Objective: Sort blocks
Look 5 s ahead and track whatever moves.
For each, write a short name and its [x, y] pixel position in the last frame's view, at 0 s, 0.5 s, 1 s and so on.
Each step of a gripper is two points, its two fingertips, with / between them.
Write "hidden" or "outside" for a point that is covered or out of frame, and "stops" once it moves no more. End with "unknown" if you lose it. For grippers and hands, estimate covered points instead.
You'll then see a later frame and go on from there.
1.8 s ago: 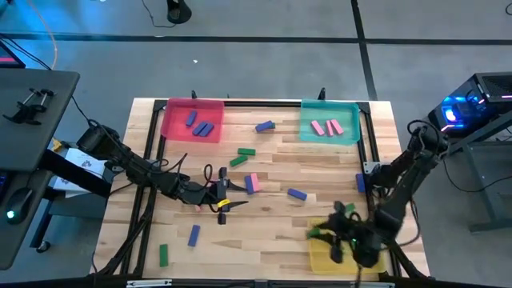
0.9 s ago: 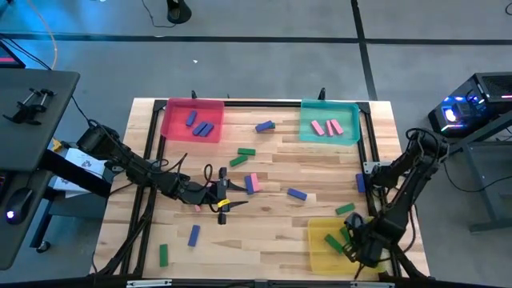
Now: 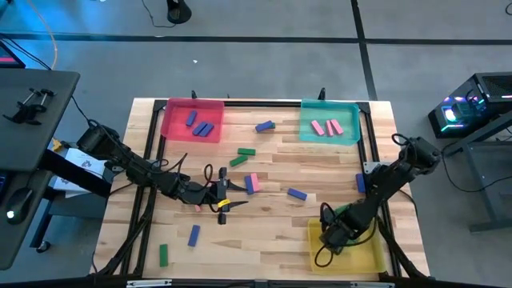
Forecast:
robot's left gripper: [248, 191]/[248, 201] [248, 191]/[248, 201] [248, 191]/[248, 201] [246, 190]/[246, 199] [222, 202]/[221, 212] [208, 200]/[209, 209] [189, 190]/[193, 197] [186, 222]/[190, 229] [188, 234]/[194, 243] [190, 230]/[198, 239] [209, 224]/[211, 227]
robot's right gripper: [339, 237]/[343, 232] [330, 234]/[333, 227] [291, 212]/[294, 203] [257, 215]/[258, 205] [253, 218]/[254, 208] [253, 218]/[254, 208] [253, 216]/[254, 207] [253, 216]/[254, 207] [253, 212]/[254, 202] stops

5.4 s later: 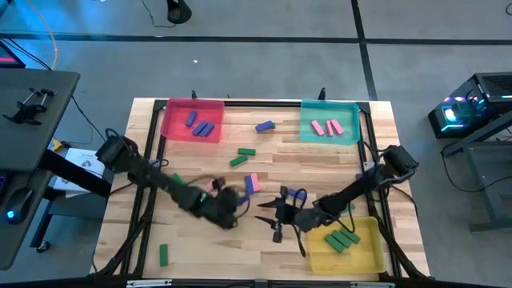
blue block: [239, 201] hidden hidden hidden hidden hidden [188, 117] stops
robot's left gripper: [241, 196]/[242, 200] [219, 137]/[221, 140] [190, 123]/[193, 124] [185, 126]/[190, 130] [184, 119]/[192, 125] [214, 129]/[221, 137] [221, 153]/[226, 163] stops
robot's right gripper: [256, 215]/[258, 205] [257, 211]/[260, 202] [257, 212]/[260, 203] [258, 212]/[260, 203] [259, 209]/[262, 200] [259, 202]/[262, 194] [254, 205]/[258, 193] [256, 190]/[262, 180] [263, 185]/[269, 176] [264, 184]/[272, 175] [258, 181]/[265, 172]

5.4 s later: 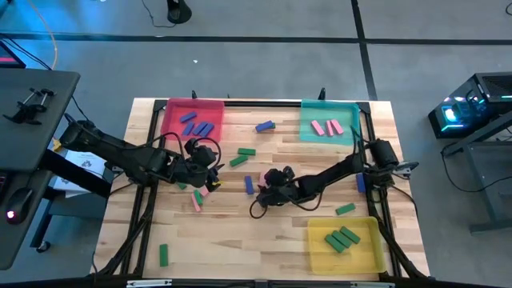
pink block: [263, 181] [269, 177] [272, 175] [271, 175] [270, 174] hidden hidden hidden hidden [312, 126] [312, 126]
robot's left gripper: [218, 153]/[223, 163] [218, 153]/[223, 163] [218, 153]/[223, 163] [218, 153]/[223, 163] [218, 153]/[223, 163] [218, 153]/[223, 163] [218, 152]/[223, 162] [217, 152]/[223, 162] [218, 151]/[224, 161] [242, 152]/[245, 163] [259, 130]/[264, 138]
robot's right gripper: [259, 184]/[267, 177] [263, 180]/[271, 173] [269, 179]/[275, 173] [270, 179]/[276, 174] [273, 177]/[274, 175] [307, 136]/[308, 135] [312, 131]/[313, 131] [313, 129]/[317, 127] [308, 120]/[315, 115] [284, 171]/[290, 163] [288, 192]/[294, 184]

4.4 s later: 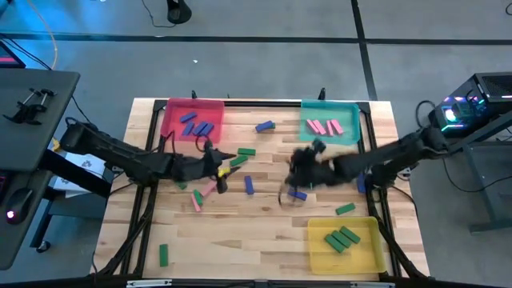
blue block: [264, 126] [264, 126] [264, 126] [264, 126] [264, 126] [265, 124] [251, 115] [210, 118] [199, 122] [196, 125] [195, 127]
robot's left gripper: [236, 155]/[240, 166] [258, 134]/[262, 142] [259, 125]/[264, 133] [257, 124]/[262, 131] [257, 126]/[262, 134] [259, 127]/[261, 130] [247, 118]/[249, 122] [201, 118]/[204, 120] [187, 127]/[190, 128] [184, 126]/[193, 131] [195, 125]/[202, 131]
robot's right gripper: [287, 160]/[293, 152] [288, 192]/[294, 183] [287, 192]/[294, 183] [287, 192]/[294, 183] [287, 192]/[294, 183] [287, 192]/[294, 183] [287, 193]/[294, 184] [287, 193]/[294, 185] [286, 188]/[292, 180] [286, 190]/[292, 181] [285, 193]/[290, 184]

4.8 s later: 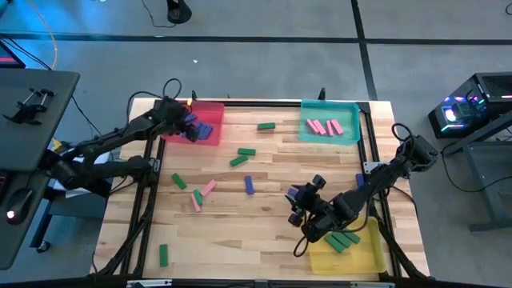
green block: [266, 126] [266, 126] [266, 126] [266, 126] [266, 126] [266, 126] [266, 125] [275, 143] [268, 198] stops
robot's left gripper: [188, 123]/[196, 128] [214, 138]/[218, 148] [246, 134]/[249, 144] [255, 125]/[258, 135] [259, 124]/[261, 133] [259, 125]/[261, 130] [259, 124]/[260, 128] [269, 142]/[269, 147] [265, 194]/[264, 199] stops
robot's right gripper: [286, 194]/[291, 185] [281, 188]/[286, 180] [279, 188]/[284, 179] [282, 197]/[288, 188] [284, 198]/[289, 189] [284, 198]/[289, 189] [284, 198]/[290, 188] [290, 196]/[296, 187] [277, 199]/[282, 190] [267, 209]/[270, 198] [266, 199]/[270, 188]

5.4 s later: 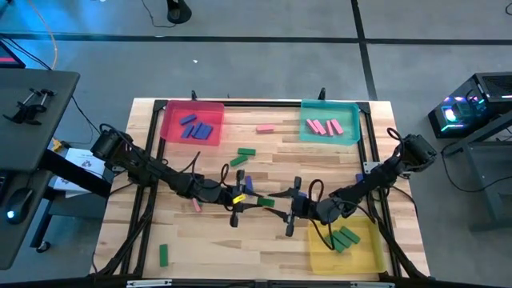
green block: [266, 202] [266, 202] [303, 221] [332, 240] [325, 249] stops
robot's left gripper: [264, 198]/[263, 204] [263, 198]/[263, 204] [262, 191]/[262, 203] [262, 191]/[262, 203] [262, 192]/[262, 203] [247, 204]/[245, 216] [209, 182]/[211, 193] [196, 200]/[197, 208] [186, 196]/[188, 204] [196, 191]/[197, 204] [204, 190]/[202, 202]
robot's right gripper: [265, 207]/[267, 195] [266, 205]/[267, 200] [305, 226]/[306, 222] [331, 250]/[333, 247] [329, 254]/[333, 248] [310, 250]/[310, 241] [288, 217]/[290, 206] [276, 215]/[278, 206] stops

